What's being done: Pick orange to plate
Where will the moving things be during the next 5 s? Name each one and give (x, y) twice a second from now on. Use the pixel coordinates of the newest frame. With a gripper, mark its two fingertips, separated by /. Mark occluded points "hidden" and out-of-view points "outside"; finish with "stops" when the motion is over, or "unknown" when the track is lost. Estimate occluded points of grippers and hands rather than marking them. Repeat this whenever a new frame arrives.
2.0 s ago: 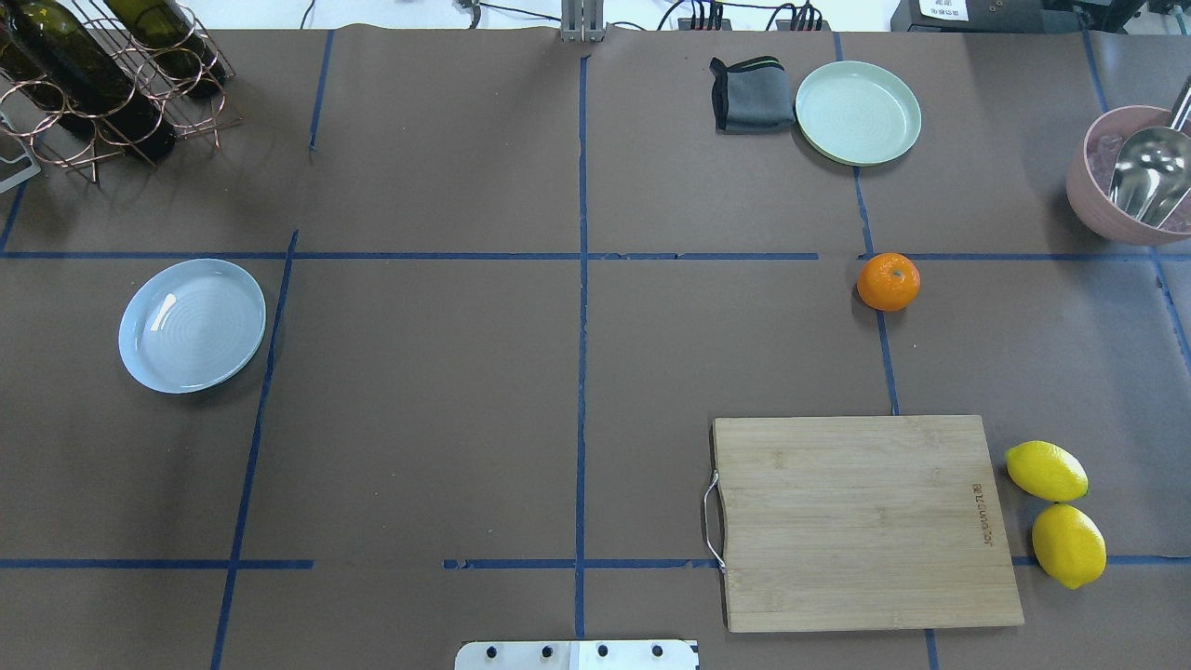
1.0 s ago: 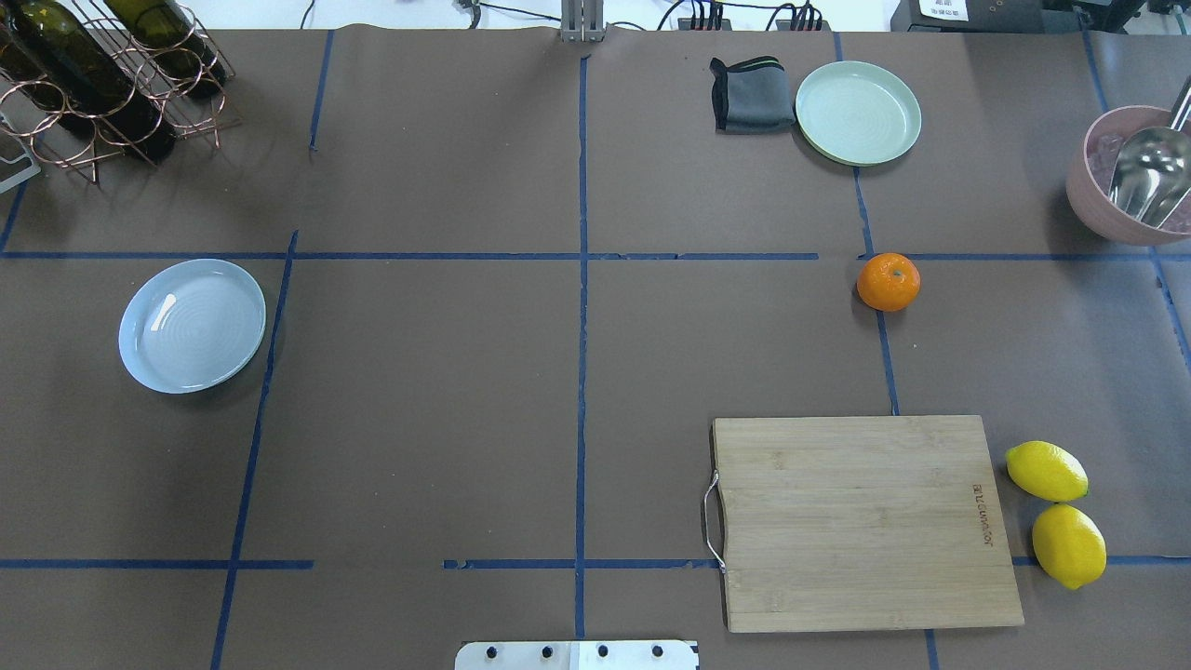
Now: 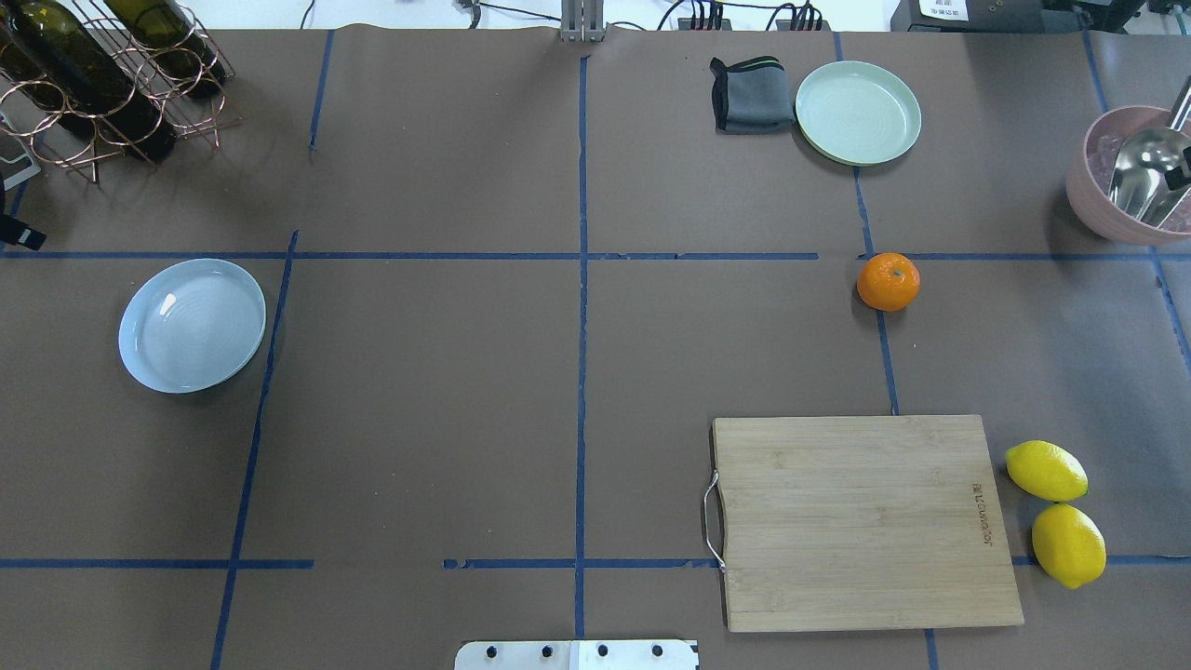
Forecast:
light blue plate: (192, 326) (192, 326) (192, 326) (192, 326) (192, 326) (192, 326) (193, 325) (214, 319) (231, 300) (301, 245) (499, 271)
robot's left gripper: outside/(34, 242) (46, 248)/(105, 262) (84, 273)/(142, 282) (107, 291)/(163, 300) (117, 295)/(164, 303) (130, 299)/(165, 305) (148, 300)/(159, 302) (159, 302)/(161, 303) (136, 282)/(137, 282) (241, 233)/(243, 232) (450, 295)/(452, 294)
robot's right gripper: (1175, 183)/outside (1133, 168)/outside (1107, 159)/(1175, 163) (1103, 156)/(1172, 160) (1103, 155)/(1171, 160) (1103, 156)/(1171, 160) (1103, 157)/(1172, 161) (1103, 155)/(1171, 160) (1098, 155)/(1167, 160) (1041, 165)/(1109, 173) (963, 194)/(1032, 205)

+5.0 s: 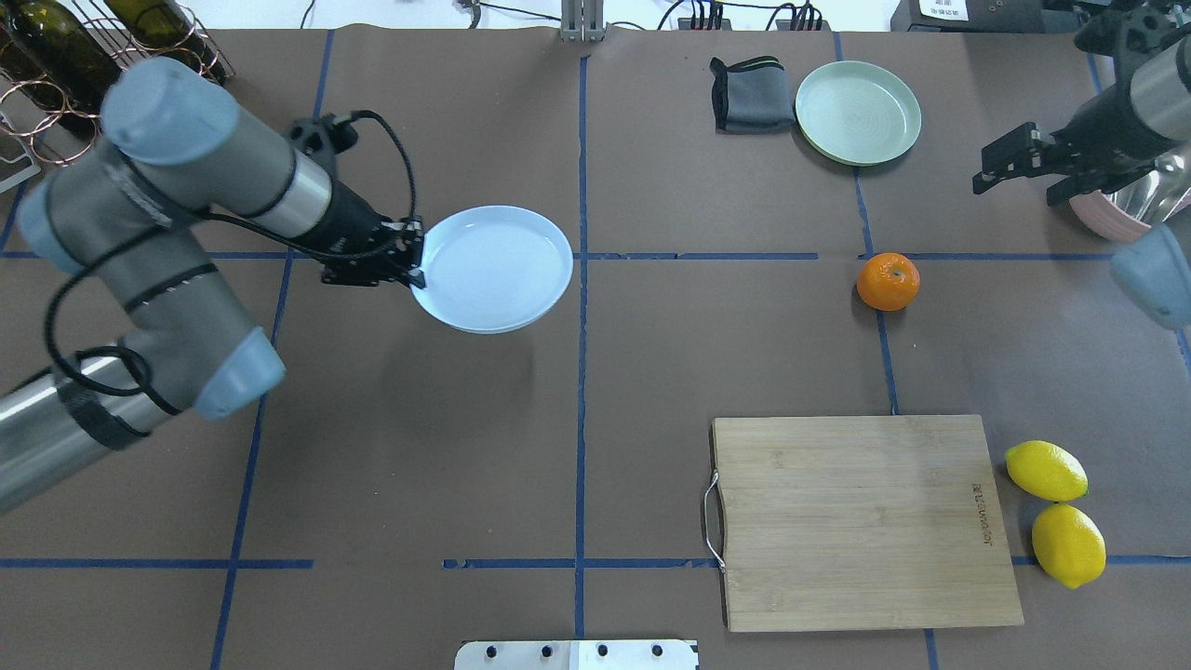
light blue plate: (491, 268) (586, 298) (588, 300) stops
robot's left gripper: (440, 291)/(442, 290) (523, 324)/(524, 323) (506, 316)/(527, 304) (464, 298)/(521, 263) (456, 285)/(513, 250) (453, 286)/(510, 250) (444, 289)/(501, 254) (444, 289)/(501, 254) (437, 284)/(494, 249) (414, 270)/(471, 234) (372, 246)/(434, 215)
robot's right gripper: (968, 192)/(1037, 202) (929, 211)/(999, 221) (921, 212)/(991, 223) (898, 245)/(969, 251) (871, 271)/(940, 271) (863, 273)/(931, 271) (853, 268)/(921, 266) (853, 270)/(920, 267) (857, 273)/(924, 270) (859, 276)/(923, 273) (855, 265)/(908, 262)

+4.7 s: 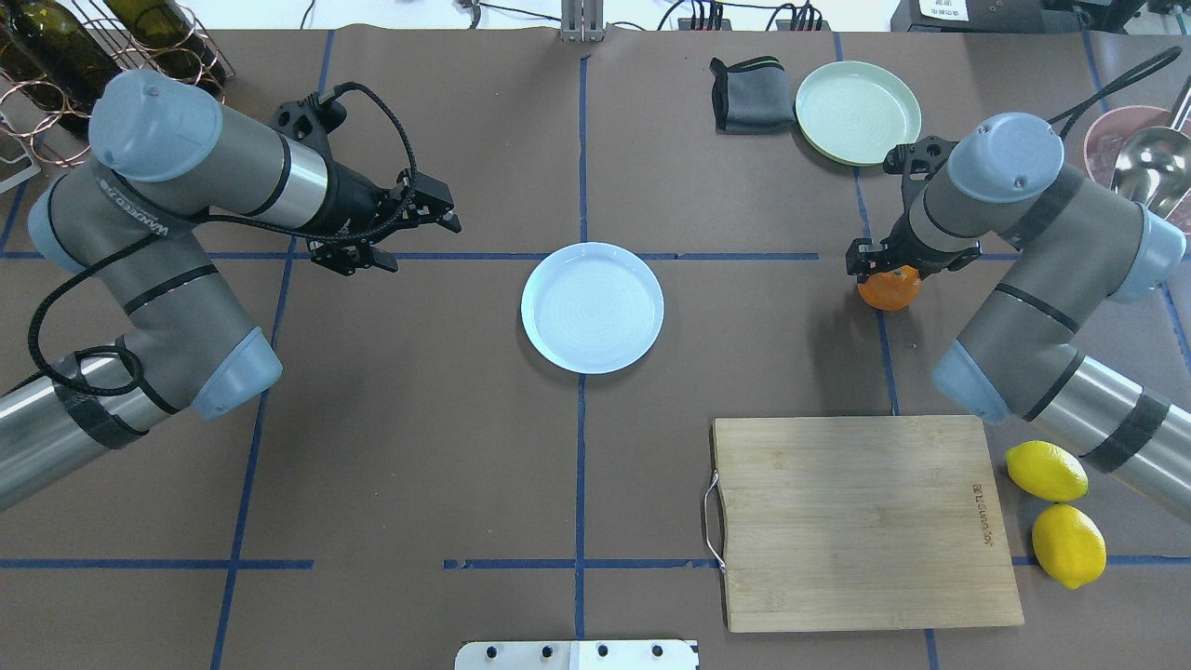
orange: (888, 281) (875, 260) (841, 249) (759, 259) (676, 269) (606, 280) (592, 292) stops
robot's left gripper: (401, 264)/(458, 228) (344, 221)/(410, 198) (205, 169)/(277, 174) (116, 136)/(191, 147) (67, 155)/(142, 171) outside/(72, 160) outside/(43, 166) outside/(22, 164) outside outside outside
robot's right gripper: (862, 276)/(914, 274) (849, 252)/(902, 251) (803, 225)/(857, 227) (694, 254)/(749, 258) (605, 266)/(659, 269) (573, 274)/(626, 274) (564, 284)/(627, 284) (593, 267)/(661, 269) (749, 192)/(827, 186) (953, 153)/(1032, 140) (1159, 195)/outside

